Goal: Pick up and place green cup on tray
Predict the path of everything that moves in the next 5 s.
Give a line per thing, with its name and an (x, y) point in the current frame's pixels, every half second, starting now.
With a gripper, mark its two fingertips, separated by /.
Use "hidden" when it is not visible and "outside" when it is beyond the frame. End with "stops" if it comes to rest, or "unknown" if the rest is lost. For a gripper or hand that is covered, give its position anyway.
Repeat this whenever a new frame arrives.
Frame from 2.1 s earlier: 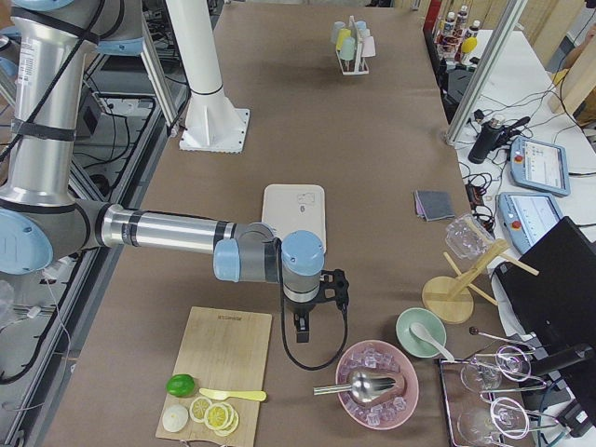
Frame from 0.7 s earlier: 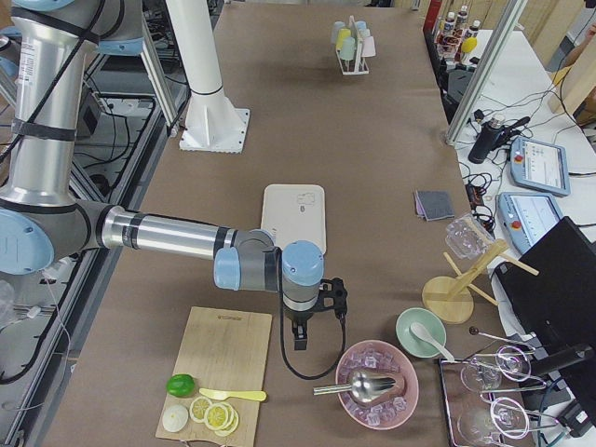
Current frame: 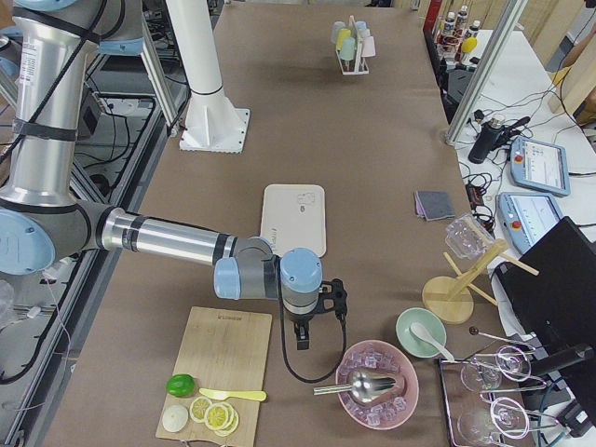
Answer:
cream rectangular tray: (293, 220) (293, 220) (293, 220) (293, 220) (293, 220) (293, 220) (293, 219) (294, 217) (300, 198) (312, 160) (318, 136)
robot's left gripper: outside outside outside outside outside outside outside outside/(322, 6) (337, 2)/(321, 12) (335, 14)/(318, 22) (330, 27)/(312, 33)
robot's right gripper: (299, 309)/(302, 342) (305, 291)/(304, 323) (323, 251)/(320, 278) (321, 233)/(320, 258) (314, 239)/(313, 262) (305, 247)/(305, 267) (304, 252)/(304, 263) (304, 256)/(304, 258) (315, 239)/(315, 241) (330, 187)/(330, 188) (328, 154)/(328, 155)

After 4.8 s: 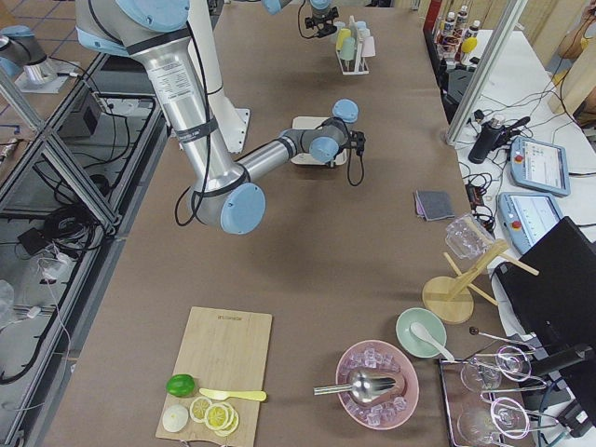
cream rectangular tray: (319, 141) (318, 132) (318, 123) stops
robot's left gripper: (331, 22)/(313, 29) (333, 31)/(315, 37) (329, 41)/(313, 44) (330, 46)/(315, 46) (334, 47)/(321, 46) (337, 48)/(324, 45) (340, 51)/(327, 48) (342, 53)/(330, 49) (345, 55)/(333, 51) stops
robot's right gripper: (328, 167)/(328, 168) (329, 147)/(329, 148) (327, 143)/(327, 144) (329, 142)/(328, 153) (349, 162)/(352, 180) (364, 197)/(374, 217) (351, 242)/(361, 269) (335, 282)/(342, 314) (331, 294)/(338, 326) stops

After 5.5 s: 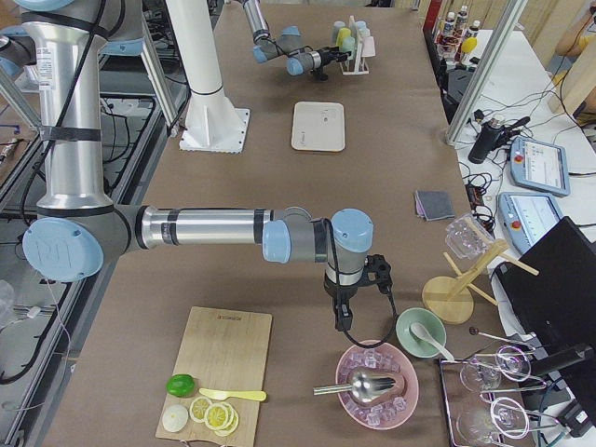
pale green cup: (347, 48) (348, 48) (349, 48) (349, 48) (349, 48) (349, 48) (349, 46) (348, 44) (342, 42) (340, 37) (338, 31)
robot's left gripper: (350, 55)/(339, 50) (352, 57)/(340, 52) (354, 55)/(343, 50) (357, 54)/(346, 49) (357, 54)/(346, 49) (357, 53)/(349, 50) (356, 52)/(348, 49) (355, 50)/(347, 46) (350, 49)/(342, 44) (347, 45)/(340, 41) (345, 39)/(338, 34)
robot's right gripper: (333, 294)/(340, 326) (337, 292)/(343, 324) (338, 291)/(344, 323) (351, 282)/(361, 312) (350, 278)/(360, 308) (342, 282)/(349, 312) (316, 290)/(318, 322) (306, 298)/(305, 331) (304, 302)/(303, 334) (301, 304)/(300, 337) (299, 306)/(298, 339)

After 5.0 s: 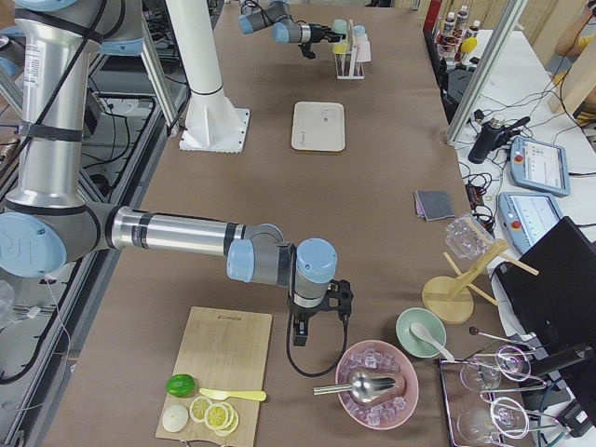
pale green cup: (338, 31) (335, 35) (331, 40) (328, 46) (326, 55) (325, 64) (323, 76) (321, 88) (318, 96) (315, 102) (316, 106)
robot's left gripper: (345, 38)/(338, 33) (344, 27)/(337, 24) (341, 36)/(333, 38) (338, 45)/(329, 53) (335, 54)/(324, 64) (334, 64)/(324, 75) (335, 77)/(325, 86) (332, 95)/(322, 101) (324, 106)/(313, 110) (323, 110)/(312, 113) (325, 111)/(314, 115)

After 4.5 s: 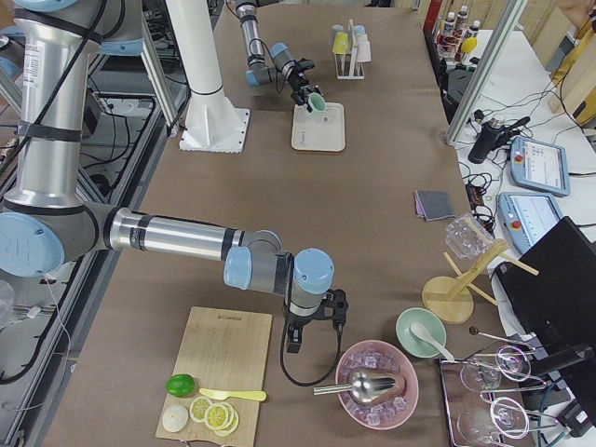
pale green cup: (315, 102) (315, 106) (316, 110) (316, 112) stops
robot's left gripper: (323, 110)/(312, 113) (325, 111)/(314, 115) (325, 118)/(314, 122) (325, 119)/(314, 123) (324, 117)/(313, 121) (325, 116)/(314, 120) (326, 112)/(311, 117) (325, 106)/(309, 111) (332, 94)/(315, 99) (348, 78)/(332, 85) (345, 70)/(330, 78)

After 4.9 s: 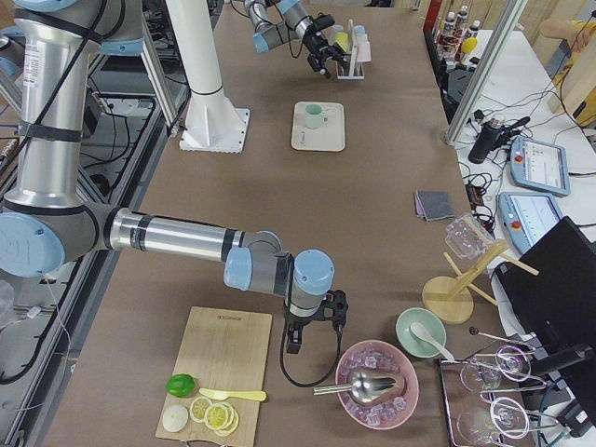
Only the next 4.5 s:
robot's left gripper: (346, 71)/(331, 80) (347, 58)/(331, 68) (352, 39)/(340, 47) (354, 18)/(350, 25) (336, 6)/(335, 12) outside/(321, 5) outside/(325, 3) outside/(333, 7) stops
robot's right gripper: (294, 312)/(291, 345) (294, 312)/(291, 346) (294, 312)/(291, 346) (294, 312)/(291, 346) (294, 312)/(291, 345) (294, 312)/(291, 345) (299, 306)/(297, 339) stops

